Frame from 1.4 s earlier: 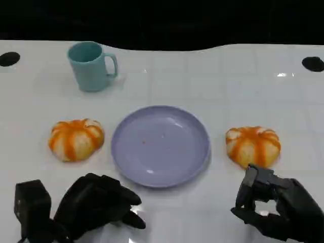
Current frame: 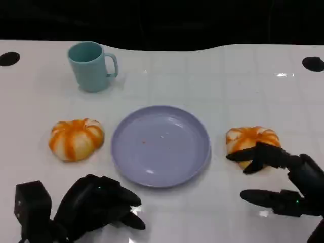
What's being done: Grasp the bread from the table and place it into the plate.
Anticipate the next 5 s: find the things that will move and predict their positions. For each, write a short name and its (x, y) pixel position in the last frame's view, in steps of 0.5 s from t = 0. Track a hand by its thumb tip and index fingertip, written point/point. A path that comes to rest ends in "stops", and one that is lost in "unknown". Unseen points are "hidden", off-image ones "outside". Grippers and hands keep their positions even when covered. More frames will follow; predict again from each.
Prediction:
orange-striped round bread: (253, 147) (253, 147) (253, 147) (253, 148) (253, 148) (254, 149) (249, 140) (233, 130) (199, 125) (174, 132) (166, 142)
right black robot hand: (241, 194)/(227, 157) (255, 187)/(240, 137) (260, 180)/(244, 125) (254, 177)/(238, 127) (252, 174)/(237, 133) (251, 171)/(236, 138) (246, 164)/(234, 135) (231, 155)/(220, 129) (200, 151)/(187, 125) (178, 157)/(162, 132) (172, 161)/(152, 129)

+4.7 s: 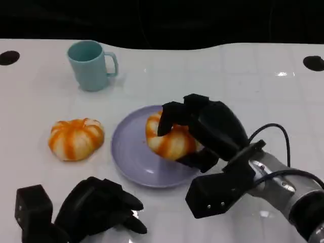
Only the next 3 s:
orange-striped round bread: (172, 135) (161, 147) (173, 155) stops
right black robot hand: (176, 159)/(159, 134) (169, 162)/(148, 126) (172, 161)/(152, 123) (186, 168)/(176, 142) (199, 175)/(200, 162) (216, 185)/(222, 189) (235, 198)/(243, 221)

